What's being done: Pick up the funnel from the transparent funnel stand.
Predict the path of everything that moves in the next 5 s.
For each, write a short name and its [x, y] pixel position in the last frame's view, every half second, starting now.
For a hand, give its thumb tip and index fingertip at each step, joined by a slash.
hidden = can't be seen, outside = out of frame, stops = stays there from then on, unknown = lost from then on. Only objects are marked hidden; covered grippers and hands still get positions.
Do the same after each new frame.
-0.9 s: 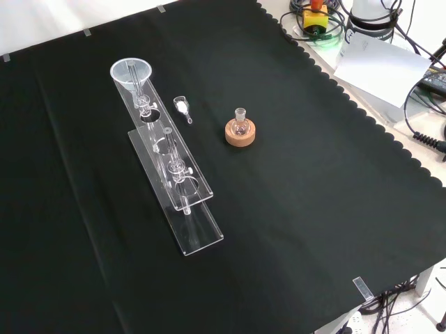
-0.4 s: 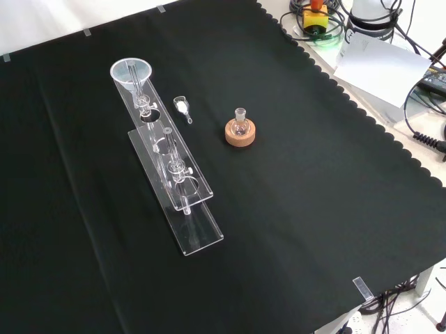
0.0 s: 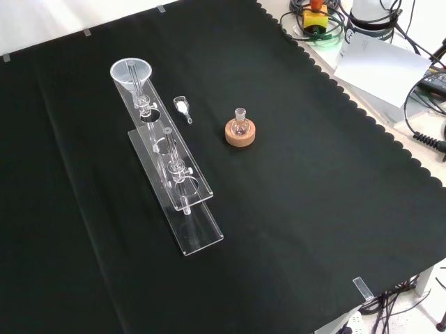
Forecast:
translucent plastic funnel: [132, 78] [132, 78] [132, 78] [132, 78] [132, 78] [132, 78] [132, 78] [132, 78] [132, 78] [132, 78] [130, 68]
white robot hand: outside outside outside [158, 43]/[107, 35] [159, 54]/[101, 45] [163, 69]/[97, 65] [166, 74]/[100, 73] [166, 78]/[100, 77] [163, 79]/[100, 78] [160, 78]/[102, 77] [157, 72]/[101, 71]

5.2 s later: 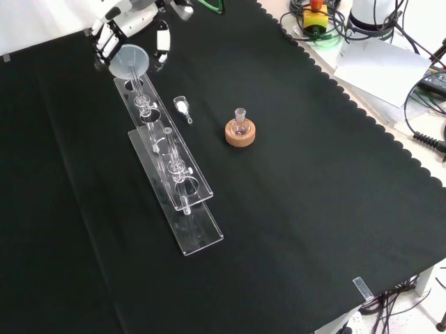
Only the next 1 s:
translucent plastic funnel: [130, 64] [138, 44] [147, 23]
white robot hand: [156, 69]/[101, 68] [163, 48]/[110, 44] [171, 27]/[119, 20]

